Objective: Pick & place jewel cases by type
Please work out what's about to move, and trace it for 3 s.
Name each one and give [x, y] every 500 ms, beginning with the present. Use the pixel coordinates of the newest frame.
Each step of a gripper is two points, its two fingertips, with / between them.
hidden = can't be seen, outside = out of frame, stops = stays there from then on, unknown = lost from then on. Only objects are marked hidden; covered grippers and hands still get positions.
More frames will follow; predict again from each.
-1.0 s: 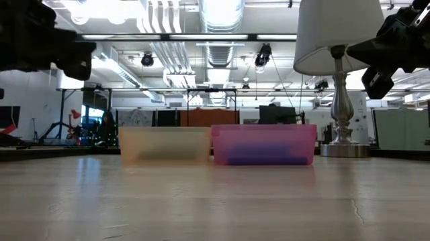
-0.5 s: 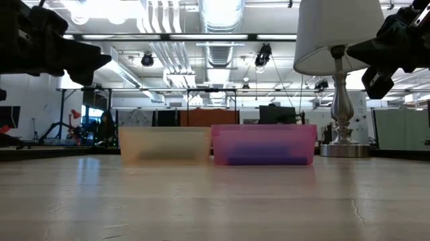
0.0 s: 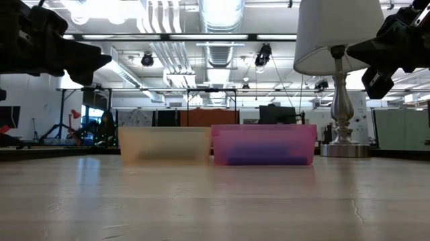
robot's right gripper: [347, 53]/[347, 53] [347, 53]/[347, 53] [355, 42]/[355, 42] stops

